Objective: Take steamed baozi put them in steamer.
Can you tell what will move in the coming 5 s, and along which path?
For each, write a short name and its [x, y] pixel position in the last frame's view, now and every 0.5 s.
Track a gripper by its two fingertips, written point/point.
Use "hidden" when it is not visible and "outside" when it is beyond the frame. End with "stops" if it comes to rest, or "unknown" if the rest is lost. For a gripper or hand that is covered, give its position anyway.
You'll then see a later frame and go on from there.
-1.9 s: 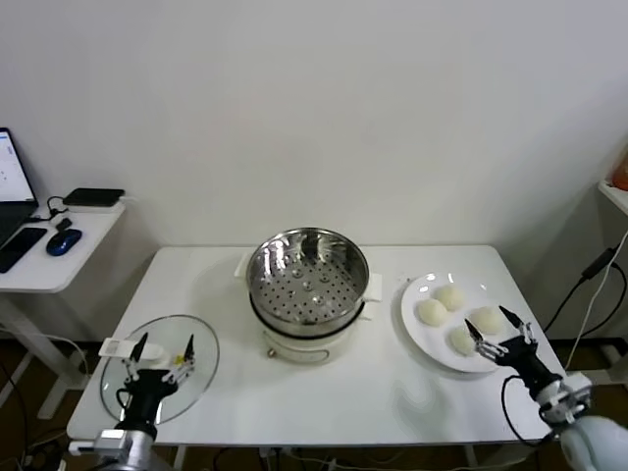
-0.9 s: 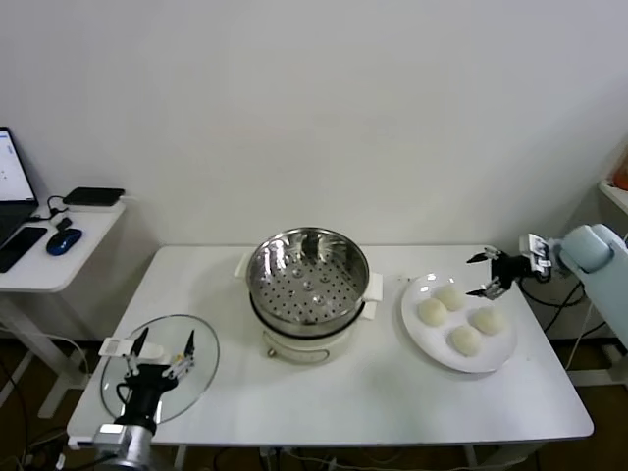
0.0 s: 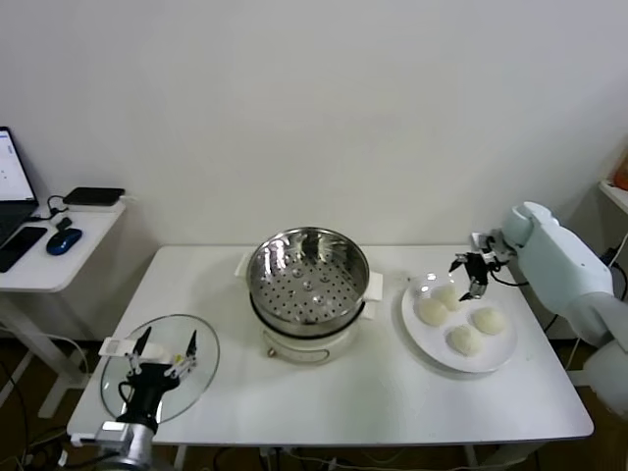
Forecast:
white baozi: [449, 297] [449, 297] [449, 297] [449, 297] [449, 297] [449, 296] [444, 282] [436, 259] [410, 239] [356, 230] [311, 246]
robot's right gripper: [451, 274]/[460, 303] [446, 279]/[457, 307] [444, 281]/[455, 310] [445, 282]/[457, 311] [447, 284]/[457, 310] [447, 286]/[456, 308] [450, 278]/[461, 299] [441, 249]/[455, 269] [395, 221]/[416, 238] [328, 222]/[352, 232] [298, 241]/[323, 247]

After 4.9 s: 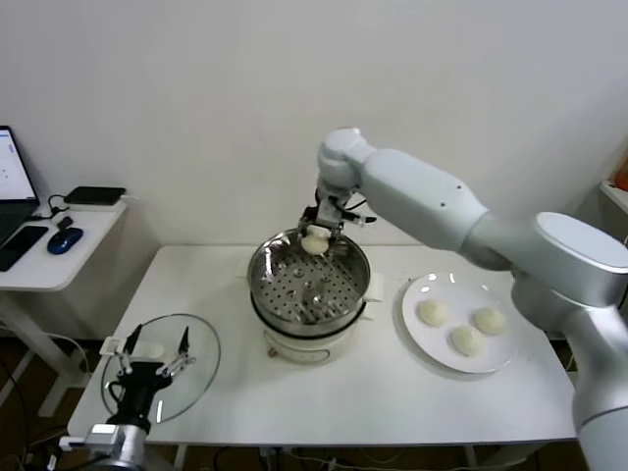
white baozi: [315, 241] [309, 253] stops
robot's right gripper: [300, 238]/[325, 245] [298, 248]/[323, 253] [298, 254]/[322, 259] [295, 254]/[327, 260] [302, 237]/[335, 245] [359, 221]/[387, 246] [435, 252]/[447, 285] [456, 287]/[464, 319] [444, 291]/[450, 321] [434, 293]/[440, 322] [430, 297]/[436, 326]

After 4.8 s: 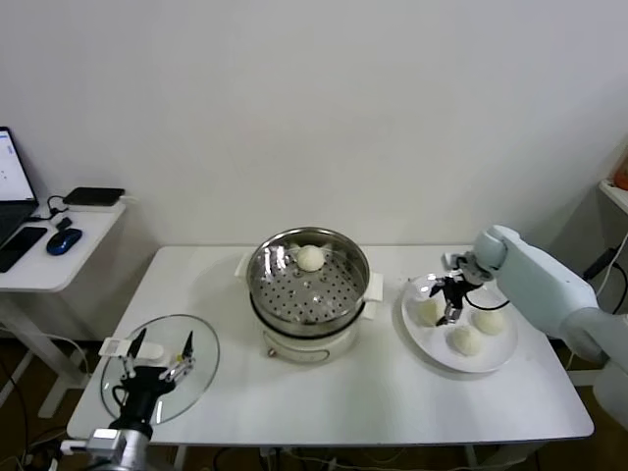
white baozi: [432, 312] [432, 312] [432, 312] [431, 299] [416, 254] [363, 227] [297, 241] [277, 265] [274, 280] [276, 285] [277, 287]
robot's right gripper: [432, 295]/[437, 324] [430, 299]/[436, 327] [431, 301]/[436, 324] [431, 286]/[436, 308] [412, 239]/[417, 263] [355, 216]/[361, 241] [293, 232]/[298, 256] [275, 255]/[280, 279] [273, 268]/[279, 292] [274, 270]/[281, 296] [278, 263]/[287, 293]

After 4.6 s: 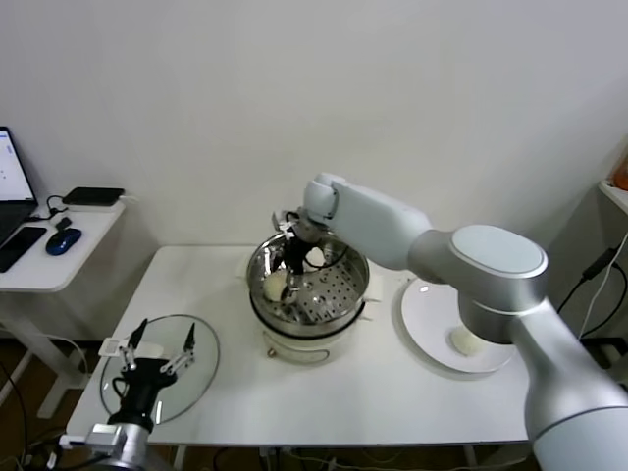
white baozi: [465, 340] [465, 340] [465, 340] [465, 340] [465, 340] [465, 340] [465, 340] [465, 340] [464, 340] [461, 328] [439, 294]
robot's right gripper: [274, 269]/[282, 297] [281, 261]/[290, 290] [338, 243]/[352, 275] [428, 268]/[444, 300] [466, 305]/[484, 338] [469, 320]/[488, 352] [458, 323]/[476, 353] [456, 325]/[475, 355] [456, 327]/[472, 353] [455, 320]/[471, 345] [427, 281]/[453, 303]

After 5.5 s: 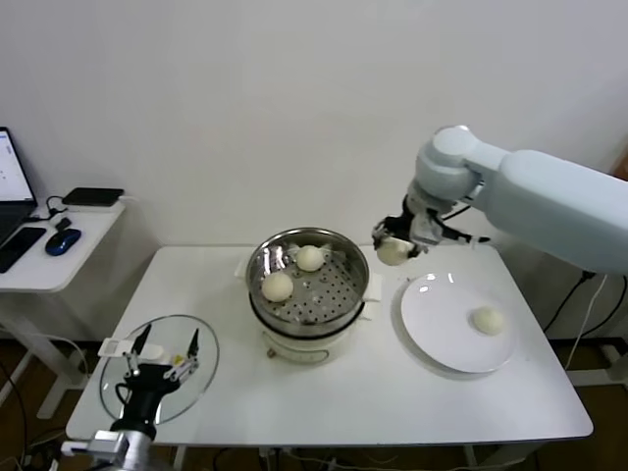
white baozi: [394, 250] [339, 260] [321, 290] [316, 308] stops
robot's right gripper: [375, 245]/[408, 256] [321, 259]/[354, 261] [304, 291]/[337, 289] [301, 307]/[333, 304] [302, 312]/[334, 308] [297, 312]/[335, 307] [300, 297]/[339, 291] [337, 259]/[376, 269] [426, 259]/[447, 291] [490, 278]/[507, 310] [504, 292]/[521, 323]

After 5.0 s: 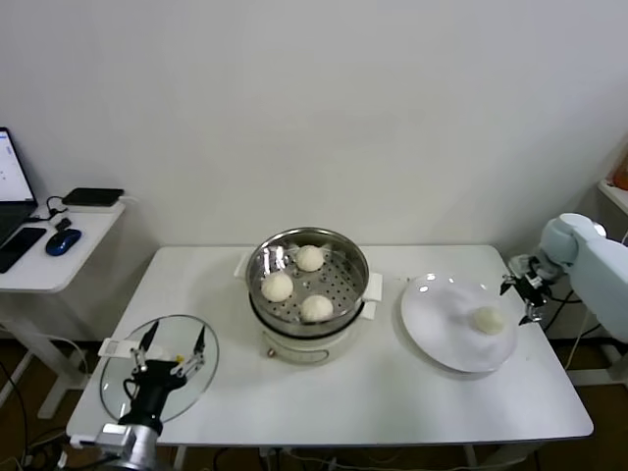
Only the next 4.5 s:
white baozi: [488, 320] [488, 320] [488, 320] [487, 320] [485, 317] [478, 297] [447, 253] [388, 228] [345, 243] [338, 269]
robot's right gripper: [504, 292]/[521, 323] [492, 298]/[506, 329] [486, 303]/[499, 333] [484, 305]/[497, 333] [482, 306]/[493, 331] [480, 292]/[489, 316] [449, 243]/[457, 267] [389, 212]/[395, 236] [338, 228]/[344, 252] [337, 259]/[343, 282]

